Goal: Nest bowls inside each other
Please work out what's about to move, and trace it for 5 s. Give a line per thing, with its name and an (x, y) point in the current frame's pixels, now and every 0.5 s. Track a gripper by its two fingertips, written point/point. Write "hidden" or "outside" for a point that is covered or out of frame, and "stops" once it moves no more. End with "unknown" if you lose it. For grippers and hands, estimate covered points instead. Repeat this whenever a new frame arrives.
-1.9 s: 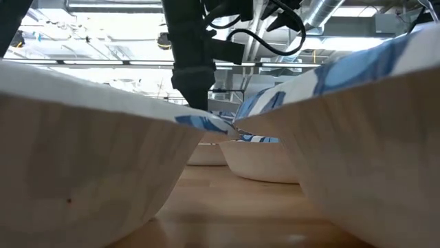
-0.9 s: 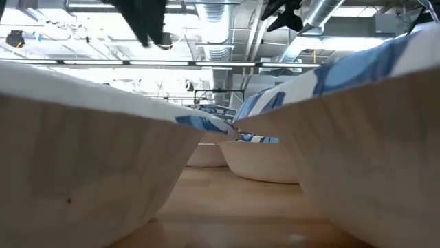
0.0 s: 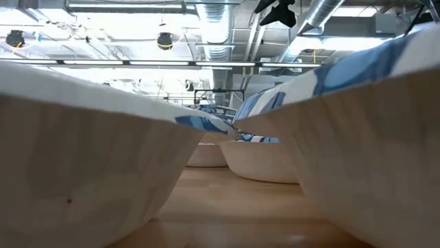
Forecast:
blue-patterned paper bowl: hidden hidden hidden hidden hidden hidden hidden hidden hidden (43, 48) (148, 62)
robot's left gripper: outside outside outside outside outside outside outside outside outside (4, 92)/(4, 92) (158, 45)/(158, 45)
robot's right gripper: (255, 13)/(260, 25) (251, 7)/(257, 21) (248, 6)/(255, 20) stops

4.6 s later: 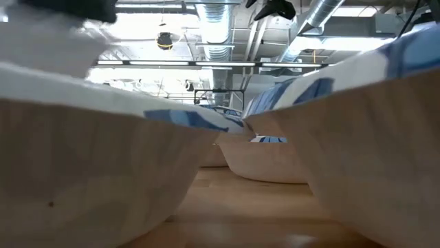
blue-patterned paper bowl: (364, 136) (364, 136) (364, 136) (366, 137) (374, 151) (377, 158) stops
blue-patterned paper bowl: (276, 158) (276, 158) (279, 158) (282, 158) (289, 160) stops
blue-patterned paper bowl: (43, 48) (174, 66) (207, 102) (211, 115) (214, 118) (214, 118) (214, 117) (214, 117) (214, 118) (214, 120) (212, 123)
robot's left gripper: (52, 66)/(52, 66) (173, 56)/(173, 56) (187, 103)/(187, 103) (185, 110)/(185, 110) (184, 117)/(184, 117) (189, 117)/(192, 113) (198, 86)/(202, 75) (193, 74)/(193, 73) (187, 104)/(187, 104) (180, 141)/(180, 141) (188, 112)/(188, 112)
robot's right gripper: (246, 8)/(255, 21) (246, 8)/(255, 21) (252, 13)/(261, 25) (251, 12)/(259, 24) (251, 12)/(260, 24) (251, 12)/(260, 24) (254, 18)/(263, 28) (256, 22)/(265, 32) stops

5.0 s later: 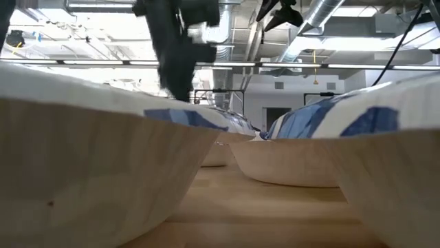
robot's left gripper: (188, 112)/(188, 112) (193, 31)/(193, 31) outside (177, 56)/(177, 56) (169, 60)/(169, 60) (166, 72)/(166, 72) (175, 63)/(175, 63) (174, 64)/(174, 64) (175, 65)/(175, 65) (174, 66)/(174, 66) (171, 71)/(171, 71)
robot's right gripper: (257, 21)/(265, 31) (285, 7)/(289, 20) (328, 20)/(338, 33) (367, 63)/(387, 67) (348, 93)/(372, 96) (344, 124)/(368, 123) (343, 148)/(369, 145) (347, 148)/(372, 144) (353, 166)/(377, 159) (359, 156)/(360, 156) (287, 100)/(288, 100)

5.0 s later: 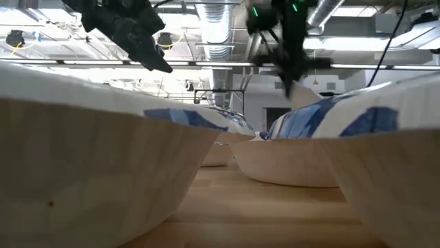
blue-patterned paper bowl: (314, 111) (252, 63) (213, 66) (202, 78) (202, 92) (199, 99) (197, 102) (196, 105) (198, 109) (188, 87) (195, 95)
robot's left gripper: (171, 71)/(171, 71) (166, 79)/(166, 79) (164, 82)/(164, 82) (161, 85)/(161, 85) stops
robot's right gripper: (287, 100)/(288, 100) (252, 49)/(252, 52) (229, 74)/(229, 74) (213, 75)/(212, 75) (211, 80)/(209, 82) (211, 72)/(210, 76) (191, 77)/(192, 79) (192, 95)/(193, 96) (189, 97)/(190, 98) (179, 71)/(180, 71) (188, 83)/(189, 83)

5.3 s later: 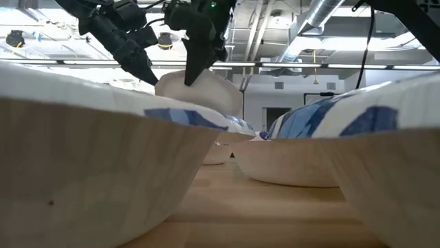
stack of paper bowls: (204, 145) (206, 145) (206, 145) (209, 145) (212, 145) stops
blue-patterned paper bowl: (199, 100) (199, 108) (201, 109) (207, 118) (211, 123) (211, 123) (211, 123) (211, 123) (212, 122) stops
robot's left gripper: (160, 86)/(160, 86) (160, 86)/(160, 86) (160, 86)/(160, 86) (160, 86)/(160, 86) (159, 87)/(159, 87) (174, 59)/(174, 59) (180, 95)/(180, 95) (207, 122)/(207, 122) (209, 119)/(209, 119) (218, 100)/(218, 100) (237, 33)/(237, 33)
robot's right gripper: (188, 84)/(189, 84) (190, 96)/(192, 97) (188, 98)/(192, 99) (185, 97)/(194, 97) (192, 77)/(199, 79) (256, 48)/(267, 57) (274, 60)/(288, 72) (278, 46)/(291, 58) (282, 59)/(294, 68) (304, 72)/(315, 78) (331, 95)/(344, 105)

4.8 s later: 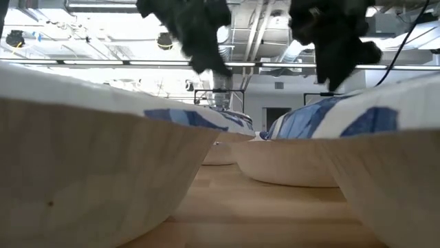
blue-patterned paper bowl: (291, 161) (291, 161) (291, 161) (291, 160) (280, 159) (273, 157) (267, 145) (252, 94) (237, 43) (225, 86) (216, 109)
robot's left gripper: (230, 76)/(230, 76) (237, 19)/(237, 19) (234, 23)/(234, 23) (234, 28)/(234, 28) (229, 35)/(229, 35) (224, 41)/(224, 41) (224, 41)/(224, 41) (221, 42)/(221, 42) (204, 43)/(204, 43) (185, 42)/(185, 42) (177, 55)/(177, 55)
robot's right gripper: (320, 84)/(331, 92) (332, 106)/(349, 121) (333, 135)/(354, 149) (328, 153)/(351, 167) (291, 147)/(313, 157) (293, 149)/(307, 155) (291, 151)/(306, 158) (289, 136)/(290, 137) (265, 53)/(265, 53) (235, 99)/(236, 100) (234, 110)/(235, 110)

